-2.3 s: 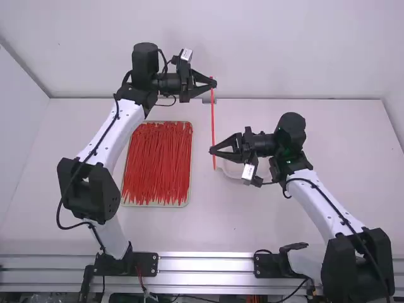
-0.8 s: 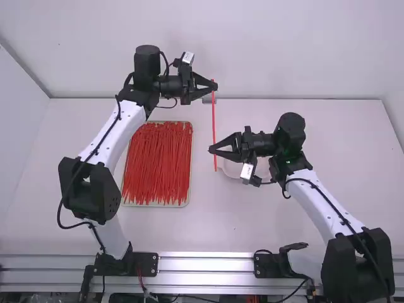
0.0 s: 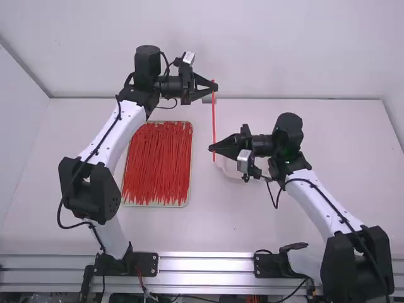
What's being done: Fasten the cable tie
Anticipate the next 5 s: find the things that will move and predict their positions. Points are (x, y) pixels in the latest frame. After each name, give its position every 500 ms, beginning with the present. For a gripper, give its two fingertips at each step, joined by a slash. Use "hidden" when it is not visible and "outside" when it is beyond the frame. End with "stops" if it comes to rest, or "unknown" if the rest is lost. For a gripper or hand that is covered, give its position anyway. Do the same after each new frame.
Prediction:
red cable tie: (214, 121) (214, 119) (214, 110) (214, 102) (215, 101) (217, 104) (217, 106) (214, 110) (212, 113) stops
robot's left gripper: (218, 87)/(218, 87) (218, 87)/(218, 87) (218, 87)/(218, 87) (219, 81)/(219, 81) (219, 81)/(219, 81) (221, 84)/(221, 84) (220, 84)/(220, 84) (221, 90)/(221, 90) (220, 97)/(220, 97) (223, 100)/(223, 100) (224, 102)/(224, 102)
robot's right gripper: (209, 148)/(209, 148) (210, 144)/(210, 144) (208, 142)/(208, 142) (213, 116)/(213, 116) (208, 119)/(208, 119) (213, 125)/(213, 125) (215, 127)/(215, 127) (212, 120)/(212, 120) (206, 122)/(206, 122) (207, 119)/(207, 119) (208, 117)/(208, 117)

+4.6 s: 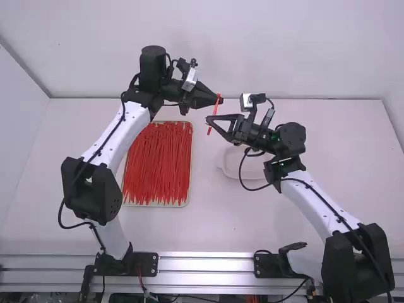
red cable tie: (214, 114) (215, 114) (215, 115) (215, 114) (218, 113) (219, 112) (220, 112) (221, 111) (224, 110) (221, 109) (217, 110)
robot's left gripper: (223, 101)/(223, 101) (224, 102)/(224, 102) (224, 103)/(224, 103) (224, 105)/(224, 105) (225, 103)/(225, 103) (225, 104)/(225, 104) (225, 105)/(225, 105) (228, 104)/(228, 104) (231, 105)/(231, 105) (225, 103)/(225, 103) (224, 105)/(224, 105)
robot's right gripper: (207, 119)/(207, 119) (208, 117)/(208, 117) (209, 115)/(209, 115) (211, 112)/(211, 112) (214, 111)/(214, 111) (217, 110)/(217, 110) (219, 108)/(219, 108) (219, 108)/(219, 108) (224, 105)/(224, 105) (229, 98)/(228, 103) (230, 98)/(229, 103)

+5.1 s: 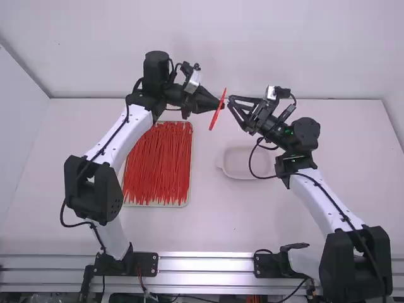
red cable tie: (217, 111) (222, 115) (227, 120) (230, 124) (230, 127) (232, 126) (238, 121) (245, 118) (237, 116) (237, 107) (240, 98)
robot's left gripper: (224, 106)/(224, 106) (228, 111)/(228, 111) (238, 115)/(238, 115) (238, 116)/(238, 116) (236, 124)/(236, 124) (236, 127)/(236, 127) (231, 125)/(231, 125) (231, 127)/(231, 127) (227, 124)/(227, 124) (229, 114)/(229, 114) (229, 112)/(229, 112)
robot's right gripper: (230, 98)/(229, 103) (235, 96)/(233, 102) (236, 95)/(234, 100) (235, 98)/(235, 98) (240, 102)/(240, 102) (245, 102)/(245, 102) (263, 99)/(263, 99) (279, 98)/(279, 98) (292, 89)/(292, 98) (256, 98)/(255, 107) (232, 104)/(230, 110)

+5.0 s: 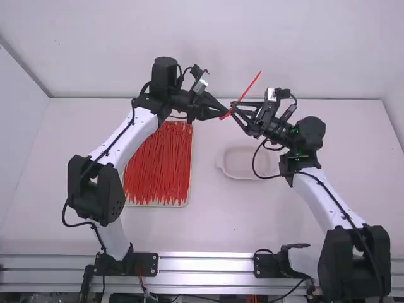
red cable tie: (240, 98) (242, 97) (241, 95) (245, 94) (256, 98) (263, 110) (263, 120) (264, 129) (263, 138) (256, 147) (246, 161)
robot's left gripper: (229, 112)/(229, 112) (229, 113)/(229, 113) (229, 113)/(229, 113) (231, 105)/(227, 118) (220, 96)/(226, 106) (195, 113)/(201, 116) (191, 124)/(199, 128) (188, 125)/(198, 130) (188, 129)/(198, 134) (188, 129)/(198, 134) (185, 128)/(197, 133)
robot's right gripper: (232, 104)/(230, 110) (233, 102)/(232, 105) (231, 104)/(231, 104) (234, 104)/(234, 104) (245, 105)/(245, 105) (252, 118)/(252, 118) (248, 133)/(248, 133) (253, 142)/(253, 142) (256, 146)/(256, 146) (251, 148)/(253, 150) (245, 144)/(259, 153)

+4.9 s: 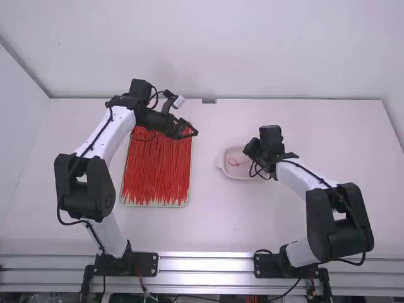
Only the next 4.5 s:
robot's left gripper: (187, 128)/(198, 133) (164, 128)/(178, 129) (144, 130)/(163, 131) (147, 133)/(165, 134) (149, 133)/(165, 134) (134, 131)/(144, 132) (129, 136)/(130, 136) (131, 160)/(131, 160) (134, 175)/(134, 175) (133, 175)/(133, 175)
robot's right gripper: (247, 145)/(257, 153) (243, 153)/(266, 159) (253, 151)/(277, 157) (255, 146)/(278, 151) (280, 149)/(298, 150) (283, 168)/(292, 168) (285, 178)/(285, 178) (289, 173)/(289, 173) stops

